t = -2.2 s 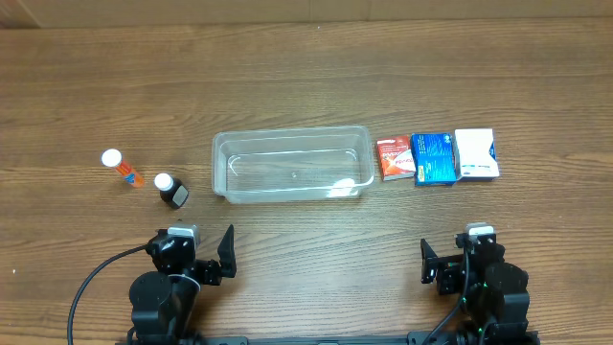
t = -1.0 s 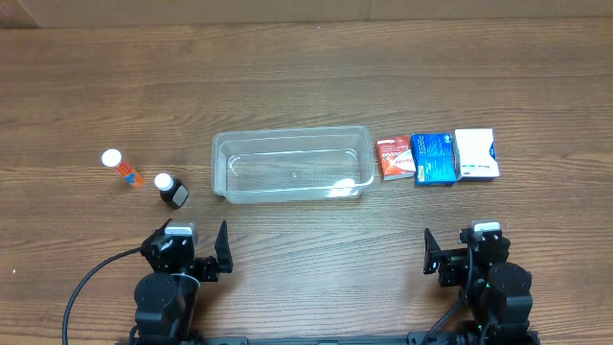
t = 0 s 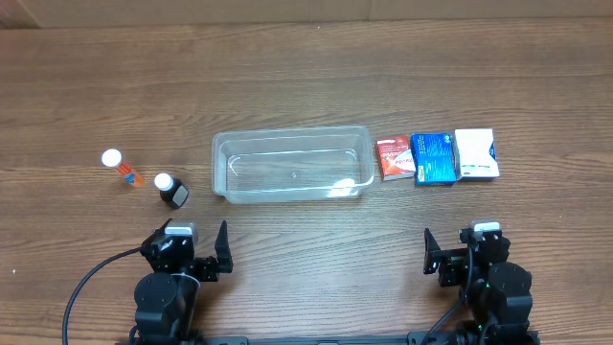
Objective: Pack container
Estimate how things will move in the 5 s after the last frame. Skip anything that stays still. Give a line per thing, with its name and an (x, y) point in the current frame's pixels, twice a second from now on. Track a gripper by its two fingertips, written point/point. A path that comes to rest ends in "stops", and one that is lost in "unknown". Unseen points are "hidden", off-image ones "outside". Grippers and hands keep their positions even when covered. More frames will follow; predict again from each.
robot's left gripper: (173, 222)/(223, 224) (173, 222)/(223, 224) (173, 222)/(223, 224) (172, 222)/(222, 223) (174, 214)/(224, 215) (163, 193)/(218, 188) (154, 199)/(213, 191) (120, 207)/(175, 186) (136, 193)/(185, 180) (142, 192)/(189, 180) (154, 189)/(180, 182)
robot's right gripper: (427, 232)/(475, 226) (428, 232)/(477, 226) (433, 230)/(483, 226) (428, 217)/(478, 210) (415, 212)/(460, 201) (418, 167)/(464, 167) (417, 164)/(465, 167) (428, 167)/(477, 174) stops

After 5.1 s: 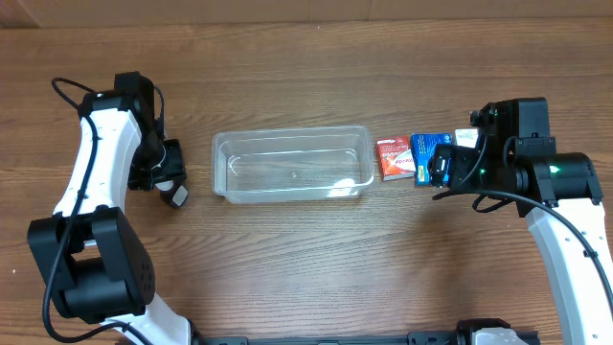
dark bottle with white cap: (171, 191) (171, 191) (171, 192) (169, 173) (210, 138) (232, 139) (233, 147) (234, 153) stops
robot's left gripper: (154, 187)/(180, 181) (159, 188)/(175, 184) (161, 191)/(173, 188) (155, 184)/(168, 181) (194, 136)/(208, 134) (222, 136)/(234, 133) (224, 146)/(236, 141) (229, 151)/(240, 146) (228, 150)/(239, 145) (223, 155)/(242, 146) (221, 150)/(246, 142)

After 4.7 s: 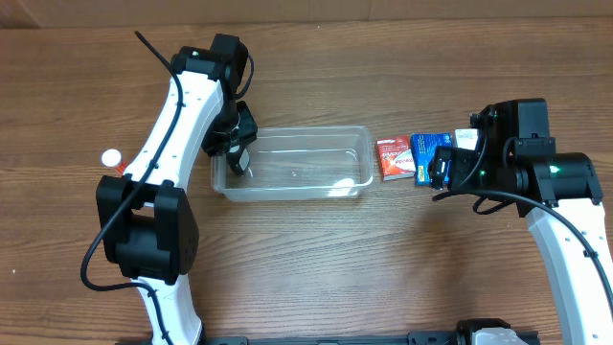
orange tube with white cap: (123, 169) (123, 169) (123, 169) (123, 169) (123, 169) (119, 168) (118, 172) (167, 122) (218, 154) (225, 169) (226, 172)
robot's left gripper: (222, 155)/(243, 146) (199, 137)/(241, 124) (90, 170)/(138, 136) (96, 184)/(138, 155) (119, 175)/(134, 166) (119, 175)/(131, 167) (118, 178)/(128, 173) (159, 143)/(171, 138) (210, 160)/(222, 157) (220, 181)/(231, 178) (220, 180)/(231, 177)

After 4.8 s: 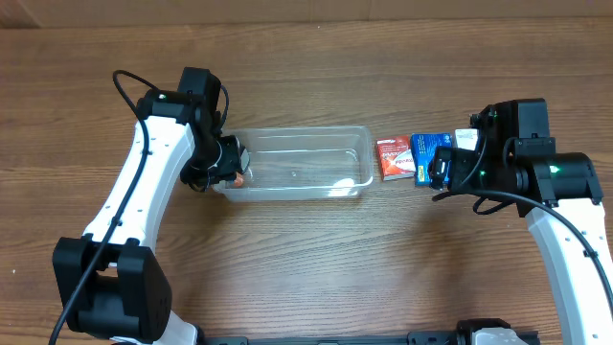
robot's left gripper: (221, 181)/(231, 179) (220, 179)/(230, 176) (222, 183)/(233, 180) (217, 173)/(240, 166) (219, 169)/(251, 161) (187, 143)/(239, 132) (99, 127)/(156, 99) (96, 132)/(152, 103) stops
robot's right gripper: (430, 170)/(480, 177) (430, 169)/(480, 176) (430, 169)/(480, 176) (430, 169)/(480, 176) (430, 169)/(480, 176) (430, 170)/(479, 177) (455, 107)/(512, 116) (480, 107)/(532, 116) (476, 136)/(521, 142) (466, 145)/(509, 147) (458, 150)/(501, 153)

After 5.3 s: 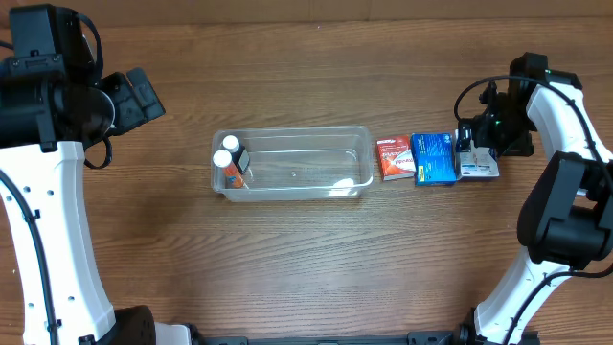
white box: (476, 154) (476, 154) (476, 154) (476, 154) (481, 135) (447, 108) (371, 120) (345, 143) (343, 153) (342, 162) (340, 164)
robot's right gripper: (458, 150)/(500, 153) (454, 160)/(495, 162) (457, 159)/(493, 161) (461, 157)/(489, 159) (467, 151)/(495, 153) (435, 109)/(468, 107) (343, 132)/(374, 128) (331, 150)/(360, 147) (322, 166)/(351, 163) (321, 163)/(361, 158) (320, 158)/(366, 152)

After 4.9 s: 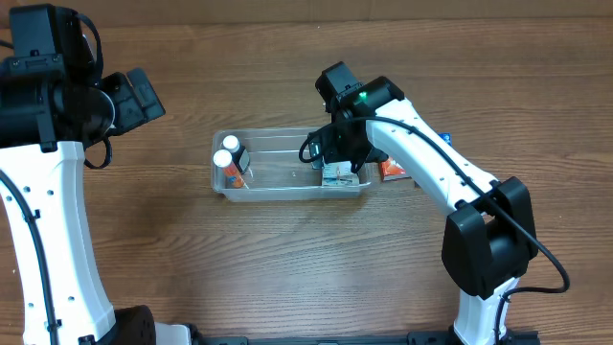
blue box: (433, 159) (433, 159) (433, 159) (433, 159) (433, 159) (434, 159) (435, 157) (437, 155) (388, 147) (326, 138) (297, 149)
robot's right gripper: (319, 163)/(364, 157) (396, 65)/(454, 65) (443, 136)/(490, 143) (427, 152)/(470, 157) (419, 156)/(460, 159) (413, 160)/(453, 161) (418, 166)/(452, 166) (422, 167)/(452, 167) (420, 123)/(453, 122) (313, 125)/(348, 118) (278, 158)/(311, 156)

